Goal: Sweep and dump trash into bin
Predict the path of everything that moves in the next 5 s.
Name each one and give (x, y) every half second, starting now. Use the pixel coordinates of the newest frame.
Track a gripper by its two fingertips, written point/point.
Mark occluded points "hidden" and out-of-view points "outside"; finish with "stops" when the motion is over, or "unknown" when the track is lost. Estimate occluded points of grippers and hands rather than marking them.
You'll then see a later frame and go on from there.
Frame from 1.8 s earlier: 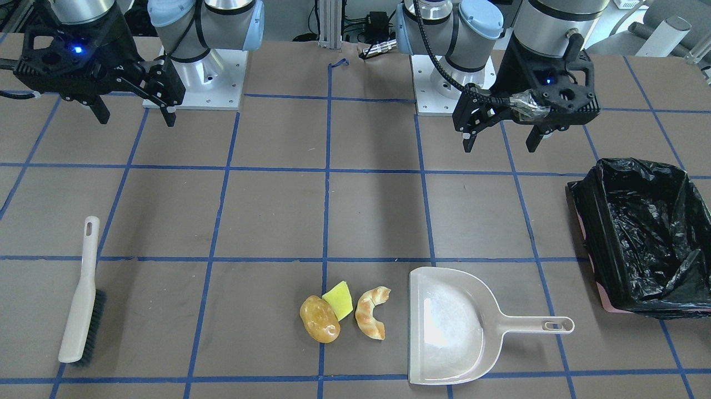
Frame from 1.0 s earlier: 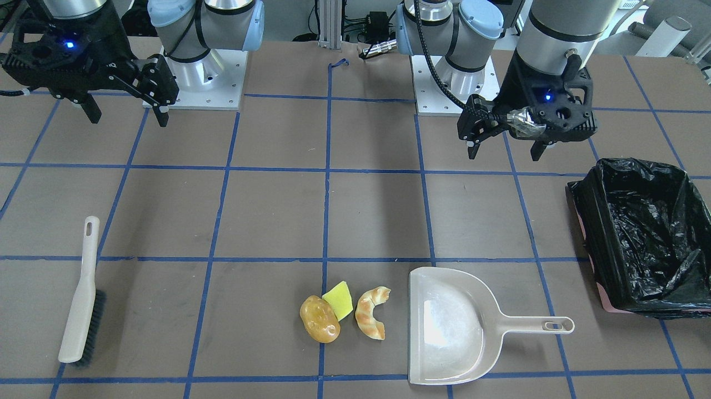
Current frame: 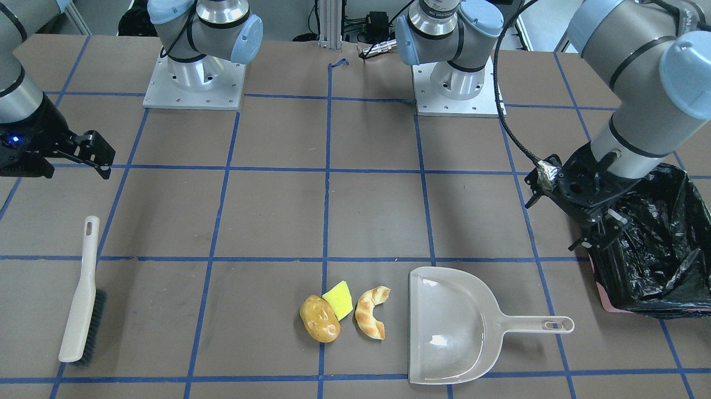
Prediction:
white hand brush: (82, 295) (82, 295) (82, 295) (82, 295) (82, 295) (82, 295) (82, 295) (82, 295) (84, 297) (85, 299) (107, 299)
robot's left gripper: (569, 246)/(528, 208) (556, 288)/(534, 244) (556, 316)/(537, 271) (534, 330)/(524, 285) (529, 340)/(524, 300) (531, 342)/(526, 307) (530, 333)/(527, 317) (526, 332)/(524, 316) (524, 331)/(521, 315) stops
robot's right gripper: (107, 175)/(54, 173) (106, 204)/(56, 206) (109, 224)/(60, 230) (105, 233)/(59, 239) (109, 238)/(69, 242) (107, 240)/(74, 243) (109, 243)/(78, 246) (106, 244)/(79, 247) (101, 245)/(87, 247) (96, 246)/(83, 248) (127, 248)/(114, 248)

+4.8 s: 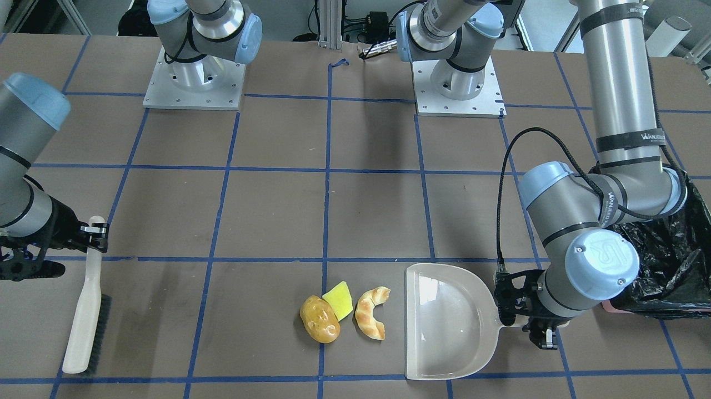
white hand brush: (87, 300) (147, 296) (208, 291) (259, 285) (285, 276) (315, 277) (348, 285) (373, 285) (396, 280) (420, 273) (437, 265)
golden-brown potato: (319, 319) (319, 319) (319, 319) (319, 319) (319, 319) (332, 330) (354, 349) (365, 357) stops
yellow sponge piece: (338, 299) (338, 299) (338, 299) (338, 299) (338, 299) (348, 302) (366, 307) (386, 314) (407, 318) (429, 312) (441, 308)
curved croissant: (371, 313) (371, 313) (371, 313) (371, 313) (371, 313) (377, 315) (388, 318) (409, 329) (431, 341) (441, 342) (448, 344)
robot's right gripper: (106, 248)/(93, 248) (181, 245)/(168, 244) (242, 235)/(230, 233) (284, 229)/(272, 227) (312, 221)/(301, 217) (340, 220)/(329, 217) (373, 234)/(362, 231) (395, 231)/(383, 228) (416, 229)/(405, 226) (440, 223)/(428, 220) (461, 215)/(449, 212)

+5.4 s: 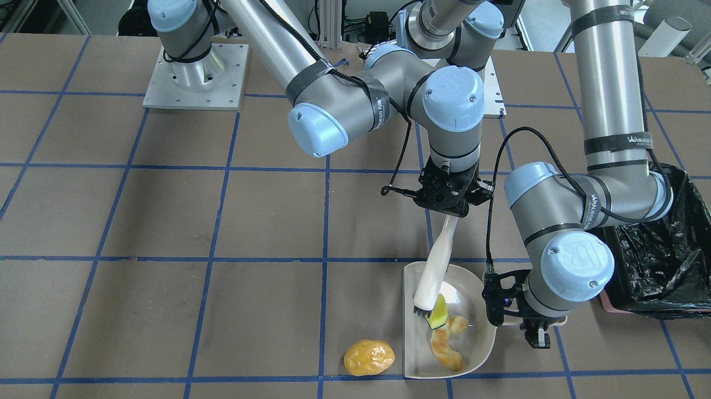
white hand brush: (439, 257) (392, 269) (346, 281) (319, 302) (312, 330) (305, 358) (319, 355) (333, 352) (352, 340) (376, 320) (401, 301)
golden-brown potato: (369, 358) (369, 358) (369, 358) (369, 358) (369, 358) (369, 358) (370, 358) (371, 358) (382, 357) (402, 354) (421, 352)
robot's right gripper: (462, 207)/(450, 204) (439, 211)/(427, 208) (377, 223)/(365, 219) (334, 239)/(321, 237) (321, 273)/(309, 272) (317, 290)/(304, 289) (326, 288)/(313, 288) (337, 284)/(325, 284) (360, 272)/(348, 271) (386, 258)/(375, 256) (408, 246)/(396, 244)

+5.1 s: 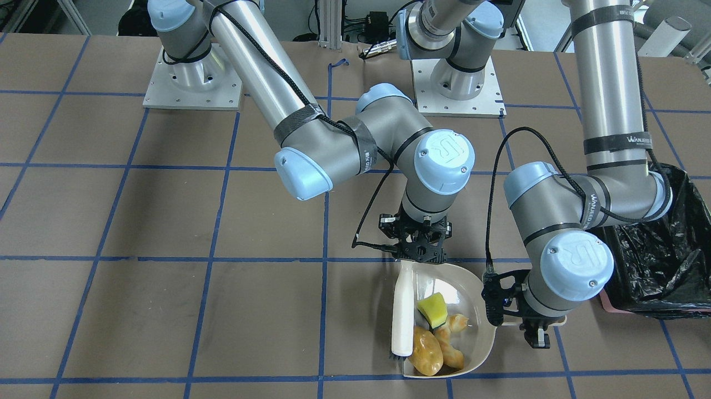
white hand brush: (405, 297) (418, 288) (426, 281) (389, 282) (326, 284) (224, 288) (122, 292) (84, 296) (81, 300) (77, 304) (75, 307)
white dustpan: (461, 319) (461, 319) (461, 319) (459, 319) (470, 307) (500, 278) (531, 249) (577, 227) (632, 209) (688, 191) (709, 182)
golden-brown potato: (425, 351) (428, 350) (430, 348) (428, 347) (442, 335) (478, 309) (515, 284) hidden hidden hidden hidden
yellow sponge piece: (432, 309) (436, 311) (439, 312) (435, 310) (444, 296) (473, 267) (501, 237) (552, 216) (616, 200) (679, 184) (693, 193)
curved croissant: (451, 341) (456, 340) (460, 338) (459, 338) (470, 326) (501, 295) (532, 265) hidden hidden hidden hidden
robot's left gripper: (524, 327)/(521, 311) (524, 328)/(522, 312) (524, 328)/(521, 312) (523, 327)/(521, 311) (522, 326)/(519, 309) (534, 307)/(530, 291) (577, 269)/(571, 252) (667, 227)/(659, 211) outside outside outside
robot's right gripper: (413, 243)/(401, 242) (432, 231)/(420, 229) (441, 225)/(429, 223) (419, 220)/(406, 217) (356, 233)/(343, 229) (239, 243)/(225, 240) (142, 239)/(127, 237) (102, 241)/(88, 239) (107, 245)/(94, 244) (100, 252)/(86, 252) (98, 254)/(84, 254)

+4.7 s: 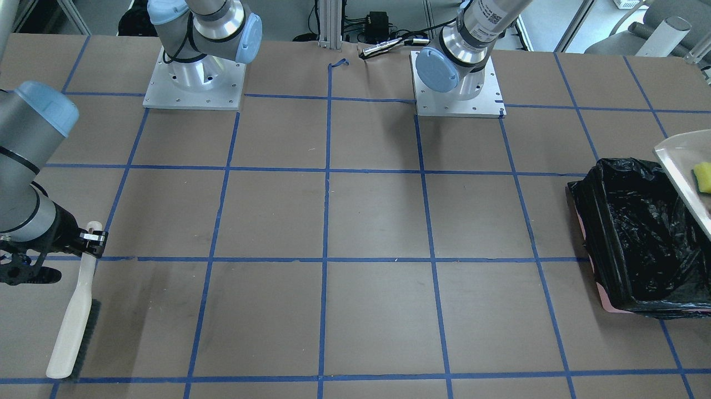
white hand brush: (76, 306) (74, 308) (73, 311) (74, 311) (79, 304) (85, 297) stops
white dustpan: (709, 184) (709, 181) (710, 178) (706, 183) (692, 216) (677, 248) (609, 278) (525, 306) (463, 326) (458, 321) (454, 320)
yellow sponge piece: (703, 177) (686, 202) (669, 227) (655, 246) hidden hidden hidden hidden (669, 244) stops
robot's left gripper: outside outside outside outside outside outside (699, 298)/(691, 280) (574, 323)/(568, 306) (528, 324)/(524, 308) (522, 322)/(518, 306) (518, 320)/(514, 304)
robot's right gripper: (100, 253)/(86, 253) (95, 254)/(82, 254) (98, 258)/(84, 257) (98, 261)/(84, 260) (99, 260)/(86, 260) (104, 262)/(79, 261) (94, 250)/(46, 248) (79, 184)/(23, 178) (133, 158)/(73, 159) (157, 155)/(97, 159) (161, 150)/(102, 154)

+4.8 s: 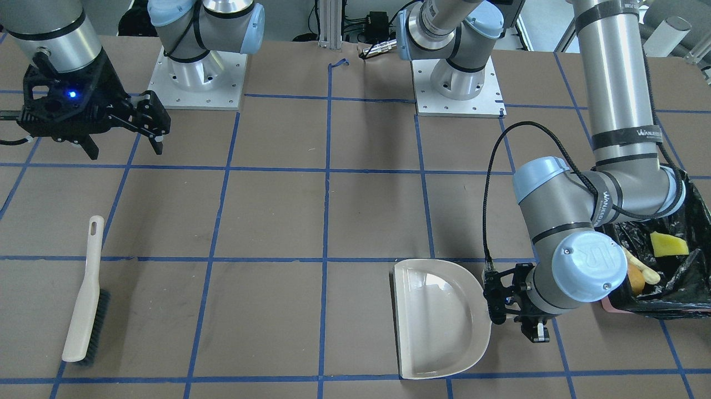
robot's left gripper: (518, 319)/(515, 303) (518, 327)/(514, 310) (523, 337)/(513, 301) (543, 302)/(526, 265) (548, 238)/(521, 204) (549, 192)/(515, 163) (546, 159)/(495, 141) (535, 149)/(482, 145) (540, 151)/(487, 151) (535, 149)/(484, 152) (530, 147)/(478, 150)
robot's right gripper: (159, 152)/(100, 156) (162, 149)/(104, 153) (163, 149)/(106, 153) (165, 147)/(107, 152) (179, 144)/(124, 149) (188, 139)/(133, 144) stops

